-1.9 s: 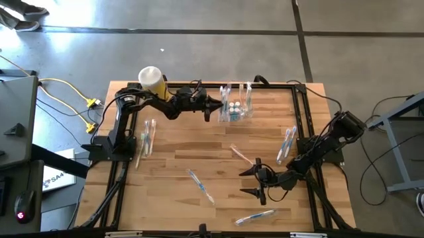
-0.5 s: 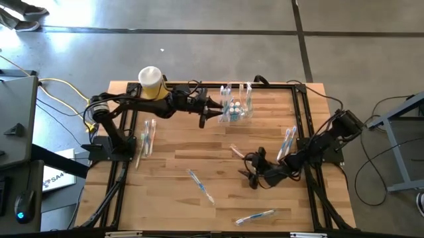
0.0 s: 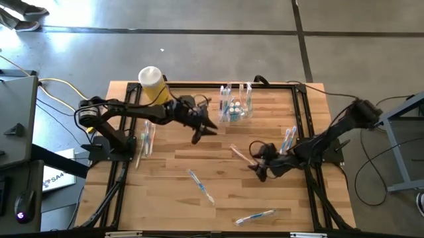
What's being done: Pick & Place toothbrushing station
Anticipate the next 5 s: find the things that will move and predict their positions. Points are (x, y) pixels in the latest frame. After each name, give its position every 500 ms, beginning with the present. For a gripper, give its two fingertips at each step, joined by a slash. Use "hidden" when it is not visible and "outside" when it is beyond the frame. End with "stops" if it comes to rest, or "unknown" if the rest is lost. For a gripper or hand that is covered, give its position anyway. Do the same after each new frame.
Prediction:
blue wrapped toothbrush: (284, 146) hidden hidden (284, 146) (284, 146) (282, 147) (279, 145) (271, 143) (264, 141) (256, 138) (250, 135)
blue wrapped toothbrush: (290, 141) (290, 141) (290, 141) (290, 141) (291, 141) (290, 140) (282, 139) (272, 138) (269, 138) stops
robot's left gripper: (218, 129)/(217, 134) (213, 158)/(211, 163) (212, 163)/(210, 168) (213, 161)/(211, 167) (211, 162)/(209, 167) (211, 162)/(209, 168) (211, 162)/(209, 168) (211, 162)/(209, 168) (212, 164)/(210, 170) (212, 165)/(211, 170) (212, 180)/(209, 185)
robot's right gripper: (247, 166)/(252, 157) (268, 168)/(274, 163) (276, 160)/(286, 160) (274, 148)/(285, 147) (277, 143)/(288, 144) (278, 144)/(289, 142) (273, 141)/(283, 138) (265, 140)/(271, 137) (268, 139)/(269, 138) (259, 142)/(259, 142) (242, 135)/(243, 134)

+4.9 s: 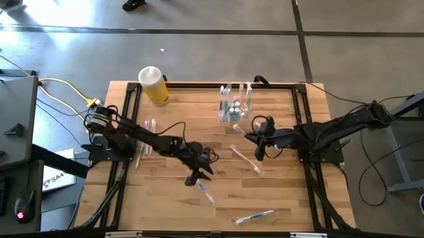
blue wrapped toothbrush: (250, 136) (247, 132) (256, 129) (260, 125) (252, 112) (247, 104) stops
robot's left gripper: (213, 175)/(210, 181) (209, 194)/(206, 200) (212, 192)/(210, 199) (215, 186)/(215, 193) (215, 186)/(214, 192) (214, 186)/(214, 192) (214, 185)/(214, 192) (214, 185)/(213, 192) (214, 185)/(213, 192) (213, 185)/(213, 192) (208, 172)/(210, 178)
robot's right gripper: (245, 136)/(245, 135) (238, 129)/(238, 128) (250, 123)/(250, 123) (252, 118)/(252, 118) (246, 103)/(246, 103) (246, 100)/(246, 99) (245, 103)/(245, 103) (246, 104)/(247, 102) (246, 104)/(249, 99) (245, 102)/(249, 95) (247, 116)/(248, 106)

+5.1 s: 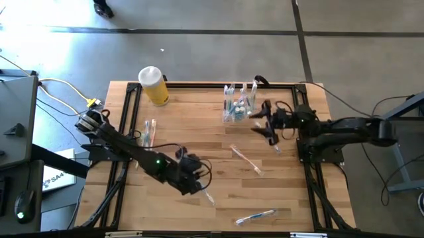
pink wrapped toothbrush: (152, 137) (152, 137) (152, 137) (152, 137) (152, 137) (153, 137) (153, 137) (154, 138) (155, 139) (162, 141) (171, 140)
robot's left gripper: (203, 165)/(205, 171) (171, 144)/(176, 148) (163, 137)/(169, 140) (151, 131)/(156, 134) (152, 135)/(157, 138) (152, 132)/(157, 135) (150, 136)/(155, 138) (152, 138)/(157, 140) (155, 140)/(156, 141) (161, 138)/(162, 138) (176, 136)/(176, 136)
robot's right gripper: (250, 127)/(248, 117) (255, 155)/(249, 144) (252, 160)/(247, 149) (252, 165)/(247, 155) stops

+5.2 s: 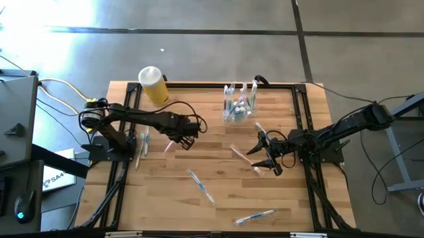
pink wrapped toothbrush: (174, 139) (182, 138) (205, 130) (223, 123) (229, 110) (231, 106) (232, 107) (233, 109) stops
robot's left gripper: (177, 135)/(177, 135) (185, 134)/(185, 134) (201, 131)/(201, 131) (223, 125)/(223, 125) (229, 108)/(229, 108) (231, 101)/(231, 101) (232, 102)/(232, 102) (226, 109)/(226, 109) (221, 114)/(221, 114) (221, 121)/(221, 121) (209, 146)/(209, 146)
robot's right gripper: (251, 165)/(246, 155) (251, 165)/(246, 155) (253, 170)/(248, 159) (262, 184)/(255, 174) (260, 186)/(255, 175) (257, 189)/(252, 178) (257, 189)/(252, 179) (259, 191)/(254, 180) (258, 189)/(253, 178) (261, 195)/(255, 184) (252, 181)/(250, 170)

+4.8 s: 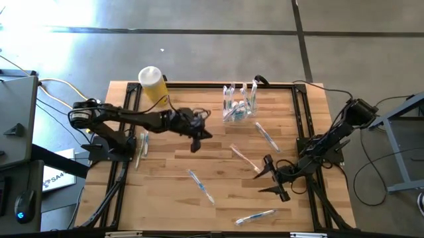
blue wrapped toothbrush: (267, 137) (267, 137) (267, 137) (267, 137) (267, 137) (267, 138) (265, 136) (262, 135) (258, 116) (256, 102) (254, 100)
robot's left gripper: (213, 136)/(213, 136) (205, 159)/(205, 159) (204, 162)/(204, 162) (204, 161)/(204, 161) (204, 162)/(204, 162) (203, 163)/(203, 163) (203, 163)/(203, 163) (203, 163)/(203, 163) (203, 167)/(203, 167) stops
robot's right gripper: (258, 192)/(253, 181) (248, 163)/(251, 152) (256, 143)/(261, 135) (260, 135)/(267, 129) (261, 133)/(267, 127) (264, 134)/(266, 132) (270, 140)/(270, 140) (259, 131)/(259, 131) (253, 110)/(253, 110) (254, 94)/(254, 94) (250, 90)/(250, 89)

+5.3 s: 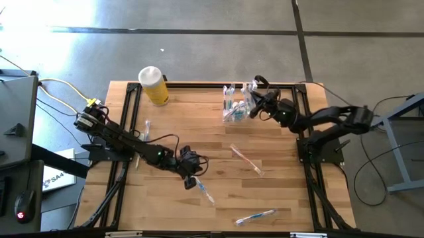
robot's left gripper: (202, 170)/(202, 170) (203, 167)/(203, 167) (203, 162)/(203, 162) (202, 166)/(202, 166) (202, 170)/(202, 170) (198, 187)/(198, 187) (201, 182)/(201, 182) (202, 179)/(201, 185) (201, 180)/(200, 188) stops
robot's right gripper: (250, 92)/(250, 92) (257, 99)/(257, 99) (255, 103)/(256, 102) (252, 105)/(258, 100) (248, 119)/(251, 110) (248, 138)/(249, 128) (248, 139)/(249, 130) (248, 140)/(249, 130) (248, 142)/(248, 133) (248, 145)/(248, 136) (248, 145)/(248, 136)

